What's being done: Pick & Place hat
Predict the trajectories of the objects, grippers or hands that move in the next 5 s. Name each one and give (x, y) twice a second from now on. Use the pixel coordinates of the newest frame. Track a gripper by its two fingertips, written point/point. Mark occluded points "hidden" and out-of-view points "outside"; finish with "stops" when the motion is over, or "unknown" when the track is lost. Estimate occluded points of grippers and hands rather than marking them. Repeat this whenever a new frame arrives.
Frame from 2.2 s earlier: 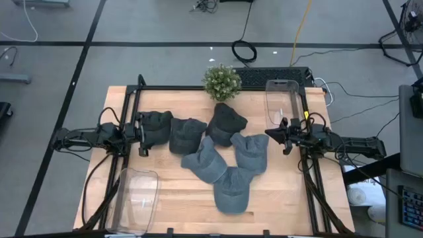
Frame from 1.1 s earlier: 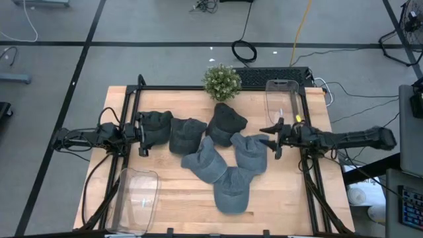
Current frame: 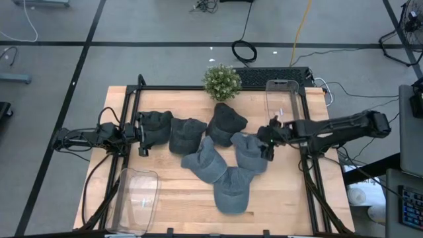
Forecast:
blue-gray baseball cap: (251, 153) (251, 153) (251, 153) (251, 153) (252, 147) (254, 125) (270, 99) (284, 91) (286, 96) (280, 102) (283, 103)
robot's right gripper: (258, 147)/(261, 137) (260, 144)/(263, 134) (260, 147)/(261, 138) (261, 143)/(261, 143) (259, 141)/(259, 141) (265, 119)/(265, 119) (278, 96)/(278, 96) (294, 91)/(294, 91) (288, 97)/(288, 97) (284, 100)/(285, 99) (281, 99)/(288, 93)

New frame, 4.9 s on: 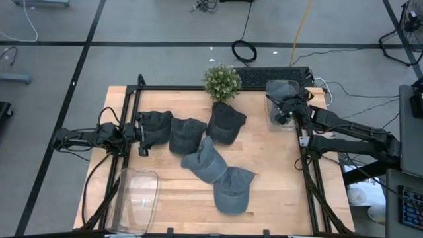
robot's right gripper: (284, 100)/(289, 95) (276, 100)/(284, 94) (296, 107)/(296, 107) (293, 101)/(293, 101) (280, 99)/(280, 99) (275, 109)/(275, 109) (277, 111)/(277, 111) (251, 120)/(251, 120) (249, 149)/(247, 143) (249, 173)/(247, 162) (253, 183)/(251, 173)

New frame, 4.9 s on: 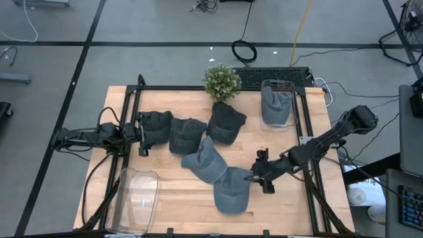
blue-gray baseball cap: (233, 190) (233, 190) (232, 189) (231, 188) (231, 188) (231, 189) (231, 189) (231, 189) (231, 190) (238, 190) (242, 188)
robot's right gripper: (252, 182)/(251, 172) (249, 184)/(247, 174) (246, 179)/(245, 169) (245, 179)/(245, 169) (245, 179)/(245, 168) (245, 177)/(245, 170) (246, 177)/(246, 176) (246, 177)/(246, 177) (246, 176)/(246, 176) (248, 173)/(248, 173) (251, 170)/(251, 170)

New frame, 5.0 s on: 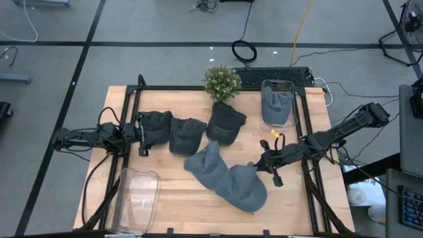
blue-gray baseball cap: (242, 188) (244, 185) (244, 182) (240, 167) (236, 151) (242, 140) (252, 123) (265, 109) (274, 102) (278, 102) (278, 103)
robot's right gripper: (251, 170)/(251, 170) (254, 168)/(254, 168) (254, 166)/(254, 166) (252, 155)/(252, 155) (252, 139)/(252, 139) (259, 130)/(259, 130) (269, 114)/(269, 114) (281, 98)/(281, 98) (288, 94)/(288, 94) (288, 96)/(288, 96) (286, 97)/(286, 97)

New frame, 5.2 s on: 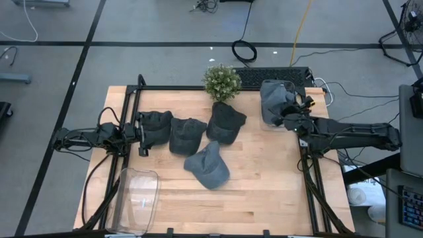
robot's right gripper: (285, 97)/(285, 97) (284, 97)/(284, 97) (284, 97)/(284, 97) (282, 98)/(287, 95) (281, 96)/(291, 91) (284, 95)/(295, 90) (273, 95)/(277, 92) (278, 105)/(278, 105) (286, 105)/(286, 105) (275, 103)/(275, 103) (278, 102)/(278, 102)

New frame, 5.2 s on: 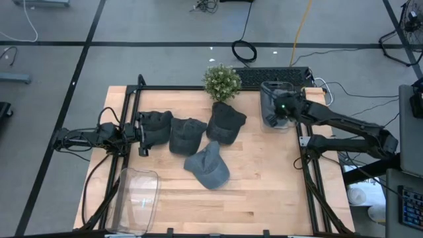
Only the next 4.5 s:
robot's right gripper: (275, 108)/(275, 108) (279, 112)/(279, 112) (278, 116)/(278, 116) (277, 113)/(277, 113) (271, 111)/(271, 111) (251, 150)/(251, 150) (233, 194)/(228, 181) (227, 190)/(224, 181) (225, 186)/(222, 178) (219, 180)/(217, 171)

